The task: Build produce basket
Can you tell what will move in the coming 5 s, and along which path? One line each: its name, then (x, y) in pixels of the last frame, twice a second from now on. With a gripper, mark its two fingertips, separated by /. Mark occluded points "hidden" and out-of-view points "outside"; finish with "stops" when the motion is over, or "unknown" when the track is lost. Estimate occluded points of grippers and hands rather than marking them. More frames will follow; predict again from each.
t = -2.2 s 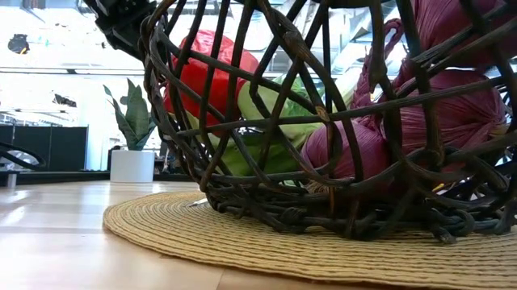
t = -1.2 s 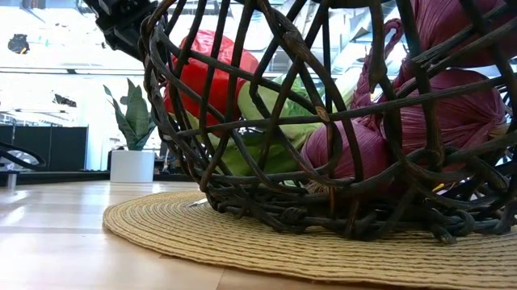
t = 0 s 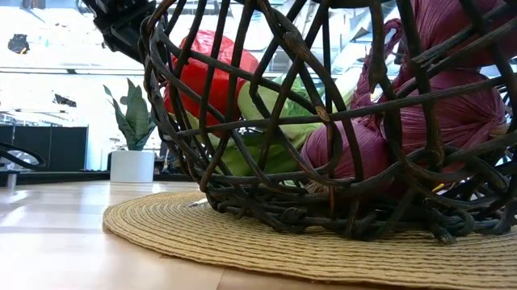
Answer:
yellow squash: hidden hidden hidden hidden hidden hidden (389, 16) hidden hidden (472, 159) (472, 159)
dark wicker basket: (343, 113) (343, 113) (343, 113) (343, 113) (343, 113) (343, 113) (343, 113) (352, 113) (334, 114) (316, 115) (309, 116)
robot's right gripper: (412, 164)/(434, 169) (415, 181)/(438, 183) (398, 189)/(420, 192) (408, 193)/(419, 194) (409, 177)/(415, 179) (381, 87)/(385, 91) (372, 14)/(372, 25) (433, 110)/(436, 115) (425, 92)/(428, 99) (412, 30)/(420, 71) (423, 101)/(436, 98)

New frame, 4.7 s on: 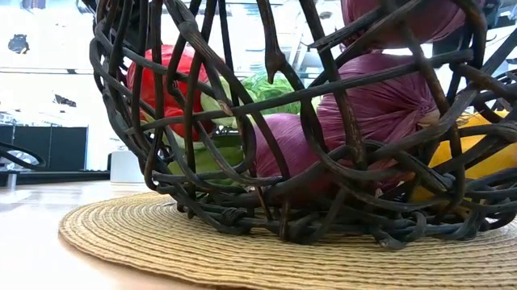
robot's right gripper: (421, 64)/(431, 86) (412, 103)/(428, 98) (391, 101)/(409, 104) (389, 159)/(408, 160) (383, 187)/(401, 187) (379, 194)/(396, 194) (370, 176)/(387, 175) (372, 176)/(389, 174) (376, 181)/(392, 179) (370, 188)/(387, 188) (375, 188)/(384, 188)

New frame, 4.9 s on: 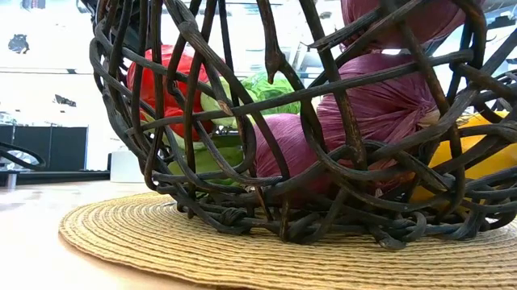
dark green cucumber: hidden hidden hidden hidden hidden (480, 10) hidden hidden (436, 97) hidden hidden
robot's right gripper: (373, 188)/(386, 189) (382, 188)/(385, 188) (382, 126)/(384, 126) (377, 51)/(378, 55) (397, 38)/(396, 44) outside outside (455, 67)/(453, 73) (412, 120)/(413, 128) (414, 114)/(415, 136) outside/(360, 42)

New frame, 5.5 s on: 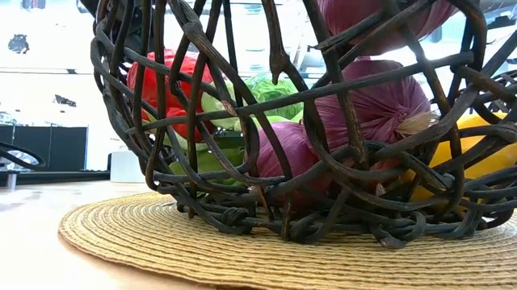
robot's left gripper: (164, 81)/(172, 77) (168, 93)/(177, 91) (215, 94)/(224, 87) (239, 113)/(249, 106) (279, 103)/(288, 98) (268, 111)/(275, 108) (254, 119)/(250, 120) (247, 122)/(241, 120) (281, 112)/(275, 116) (281, 113)/(289, 109) (289, 138)/(294, 135)
robot's right gripper: (378, 3)/(384, 18) outside outside outside outside outside outside outside outside stops

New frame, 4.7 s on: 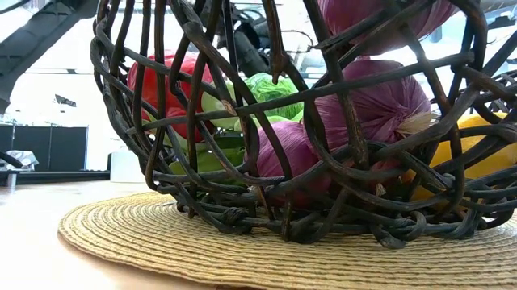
robot's left gripper: (280, 115)/(288, 109) (293, 141)/(298, 138) (277, 99)/(281, 95) (215, 86)/(216, 84) (170, 101)/(171, 101) (166, 104)/(167, 103) (170, 104)/(170, 103) (173, 103)/(173, 101) (174, 103)/(175, 101) stops
robot's right gripper: outside outside (373, 5)/(388, 19) (309, 61)/(323, 73) (285, 125)/(302, 133) (277, 163)/(297, 167) (269, 184)/(289, 186) (275, 185)/(295, 188) (282, 186)/(283, 186) (270, 180)/(280, 185) (257, 165)/(277, 175)

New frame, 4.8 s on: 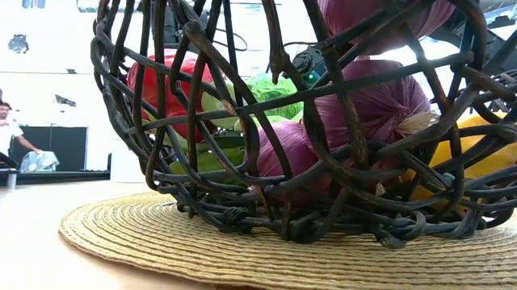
light green bean pod: hidden hidden hidden hidden hidden hidden hidden hidden (333, 59) (381, 48) (389, 37)
robot's right gripper: (262, 177)/(280, 186) (264, 166)/(283, 172) (267, 188)/(286, 192) (274, 189)/(293, 193) (261, 185)/(276, 191) (266, 187)/(274, 190) (277, 187)/(277, 188) (286, 112)/(286, 112) (330, 20)/(330, 20) outside outside

